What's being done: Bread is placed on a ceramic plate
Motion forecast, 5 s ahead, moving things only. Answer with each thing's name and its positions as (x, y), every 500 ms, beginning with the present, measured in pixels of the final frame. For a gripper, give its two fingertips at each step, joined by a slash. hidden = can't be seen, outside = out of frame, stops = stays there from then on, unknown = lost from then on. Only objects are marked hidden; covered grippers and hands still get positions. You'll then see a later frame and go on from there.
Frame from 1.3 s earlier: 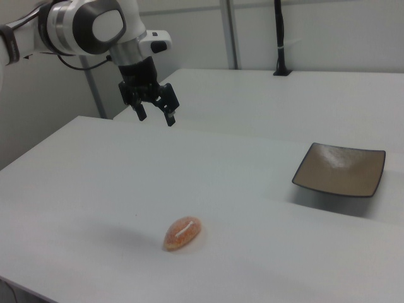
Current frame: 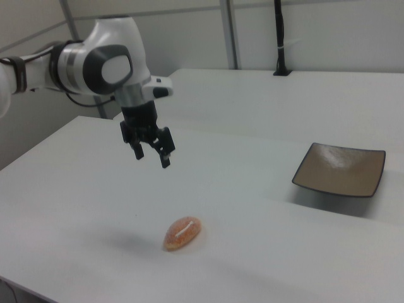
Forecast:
oval bread roll: (182, 233) (182, 233) (182, 233) (182, 233) (182, 233) (182, 233) (189, 223) (195, 212) (206, 197) (233, 166) (267, 158)
gripper: (166, 166)/(142, 159) (173, 198)/(151, 188) (177, 212)/(155, 201) (186, 223)/(164, 211) (188, 229)/(166, 217) (190, 234)/(169, 222) (187, 236)/(175, 230) (187, 231)/(179, 227) (210, 202)/(202, 199) (236, 169)/(228, 165) (274, 164)/(266, 160)

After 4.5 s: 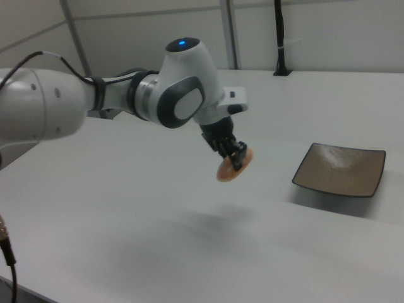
oval bread roll: (235, 164) (269, 158) (302, 152) (314, 156) (326, 161) (334, 173) (336, 175) stops
gripper: (238, 169)/(229, 165) (276, 164)/(268, 160) (305, 158)/(297, 152) (319, 163)/(312, 155) (329, 171)/(317, 155) (330, 175)/(312, 151) (331, 166)/(312, 143) (317, 158)/(296, 138) (286, 159)/(262, 144) (234, 157)/(210, 148) (195, 151)/(171, 143)

